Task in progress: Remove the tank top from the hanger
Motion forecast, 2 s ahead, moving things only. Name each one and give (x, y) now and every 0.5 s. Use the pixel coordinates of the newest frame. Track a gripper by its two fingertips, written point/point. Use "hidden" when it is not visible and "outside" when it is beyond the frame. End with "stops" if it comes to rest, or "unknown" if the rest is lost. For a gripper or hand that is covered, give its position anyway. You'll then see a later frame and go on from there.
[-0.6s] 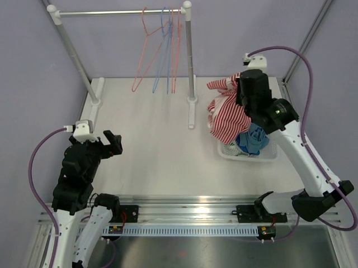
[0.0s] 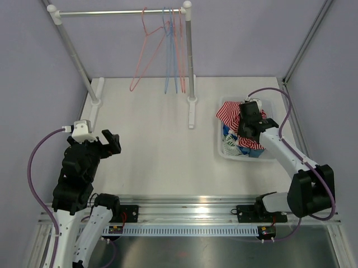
red and white striped tank top: (242, 123) (238, 124) (253, 121) (254, 124) (254, 125)
robot's left gripper: (95, 139)/(117, 135) (91, 140)/(114, 134) (91, 140)/(113, 134) (91, 140)/(114, 134) (82, 139)/(105, 132)
robot's right gripper: (244, 133)/(244, 133) (237, 134)/(237, 134) (255, 114)/(255, 114) (244, 130)/(249, 132) (247, 111)/(267, 117)

